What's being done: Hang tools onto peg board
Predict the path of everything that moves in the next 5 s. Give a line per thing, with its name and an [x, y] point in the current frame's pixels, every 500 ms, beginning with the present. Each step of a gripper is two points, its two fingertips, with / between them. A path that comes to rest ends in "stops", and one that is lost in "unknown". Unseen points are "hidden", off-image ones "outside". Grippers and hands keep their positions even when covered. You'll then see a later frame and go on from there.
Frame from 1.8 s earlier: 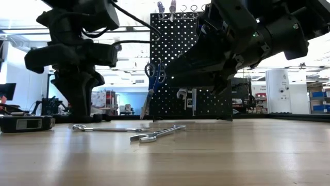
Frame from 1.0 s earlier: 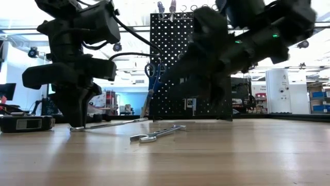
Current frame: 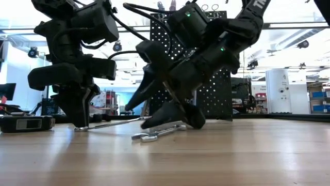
small silver wrench: [113, 123] [113, 121] [112, 116] [138, 90] [170, 70] [185, 60] [195, 53] [199, 57] [182, 70] [179, 75] [187, 76]
robot's left gripper: [86, 134]/[84, 134] [86, 134]/[85, 134] [86, 132]/[85, 133] [106, 93]/[105, 93] [133, 42]/[134, 40] [139, 48]/[140, 43] [148, 59]/[150, 54] [148, 59]/[150, 54] [148, 60]/[150, 56] [145, 75]/[147, 72] [153, 109]/[154, 106]
robot's right gripper: [129, 111]/[143, 127] [132, 114]/[138, 121] [133, 115]/[133, 115] [149, 98]/[149, 98] [170, 81]/[170, 81] [194, 66]/[194, 66] [204, 55]/[204, 55] [203, 62]/[203, 62] [195, 60]/[198, 69] [191, 74]/[195, 88] [186, 91]/[187, 94]

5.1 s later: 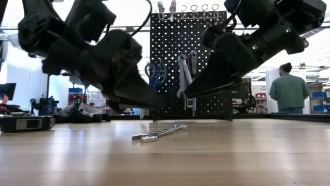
small silver wrench: [188, 76] [182, 76] [176, 76] [177, 76] [181, 76] stops
large silver wrench: [160, 133] [160, 133] [160, 133] [164, 134] [168, 128] [168, 120] [179, 118] [191, 119] [190, 115] [188, 110] [184, 94]
robot's left gripper: [160, 107]/[161, 103] [156, 123]/[158, 122] [159, 126]/[160, 126] [166, 135]/[168, 135] [170, 133]/[172, 133] [171, 132]/[172, 132] [156, 124]/[157, 124] [165, 89]/[165, 88] [175, 108]/[174, 113] [169, 117]/[169, 119] [168, 118]/[168, 119]
robot's right gripper: [186, 92]/[188, 95] [194, 103]/[194, 104] [195, 110]/[188, 100] [185, 138]/[175, 120] [173, 129]/[165, 113] [175, 132]/[174, 130] [190, 128]/[190, 128] [205, 126]/[205, 126] [200, 119]/[200, 119] stops

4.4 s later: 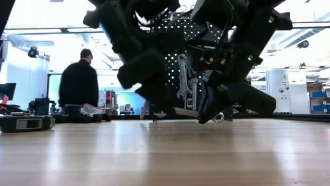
large silver wrench: [189, 113] [185, 97] [181, 80] [176, 64] [178, 68] [180, 73] [181, 76] stops
robot's left gripper: [173, 112]/[173, 115] [168, 118]/[168, 118] [170, 118]/[170, 118] [175, 74]/[175, 74] [174, 67]/[174, 67] [172, 75]/[173, 73] [169, 90]/[175, 78] [153, 95]/[156, 80] [115, 103]/[118, 91] [57, 90]/[56, 87] [43, 110]/[32, 114]
robot's right gripper: [200, 119]/[200, 119] [201, 118]/[201, 118] [206, 97]/[202, 92] [227, 33]/[225, 39] [236, 40]/[235, 47] [236, 40]/[234, 47] [236, 39]/[235, 47] [235, 48]/[235, 55] [231, 62]/[232, 67] [227, 63]/[229, 68] [225, 74]/[228, 82]

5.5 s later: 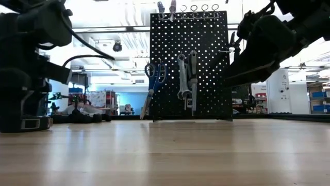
black and gray tape measure: [26, 123] [81, 93] [142, 62] [163, 60] [162, 62] [166, 57] [177, 43] [181, 42] [180, 46] [179, 48] [179, 64]
robot's left gripper: [29, 126]/[14, 132] [79, 99]/[74, 106] [152, 55]/[148, 67] [166, 56]/[160, 70] [164, 55]/[159, 69] [139, 56]/[137, 69] [101, 68]/[106, 66] [99, 85]/[105, 80] stops
robot's right gripper: [223, 76]/[223, 85] [206, 55]/[208, 74] [163, 44]/[170, 74] [155, 45]/[162, 71] [157, 56]/[159, 65] [164, 68]/[167, 75] [179, 51]/[182, 55] [182, 39]/[186, 41] [179, 48]/[183, 49] [177, 47]/[181, 48] [178, 62]/[182, 63]

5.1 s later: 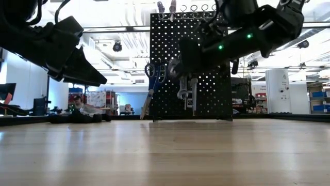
black and gray tape measure: [179, 68] [157, 101] [155, 100] [154, 100] [161, 101] [168, 99] [166, 100] [166, 100] [164, 100] [161, 102] [160, 102]
robot's left gripper: [100, 84]/[105, 81] [100, 85]/[105, 82] [100, 85]/[105, 81] [107, 83]/[113, 77] [122, 56]/[124, 51] [140, 20]/[140, 19] [135, 26]/[135, 26] [127, 41]/[127, 41] [118, 51]/[118, 51] [109, 50]/[109, 50] [98, 59]/[98, 59]
robot's right gripper: [178, 67]/[182, 68] [169, 76]/[182, 80] [171, 66]/[183, 74] [201, 36]/[204, 44] [222, 15]/[222, 16] outside outside [266, 2]/[266, 2] [267, 19]/[267, 19] [268, 18]/[268, 18] [266, 29]/[266, 29]

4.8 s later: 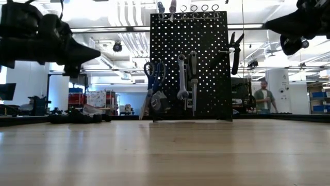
robot's left gripper: [100, 53]/[100, 53] [94, 53]/[94, 53] [84, 45]/[84, 45] [82, 49]/[82, 49] [82, 48]/[82, 48] [82, 51]/[82, 51] [84, 64]/[84, 64] [84, 74]/[84, 74] stops
robot's right gripper: [266, 24]/[266, 24] [264, 34]/[264, 34] [266, 27]/[266, 27] [267, 28]/[267, 28] [272, 23]/[272, 23] [263, 32]/[263, 32] [261, 36]/[261, 36] stops

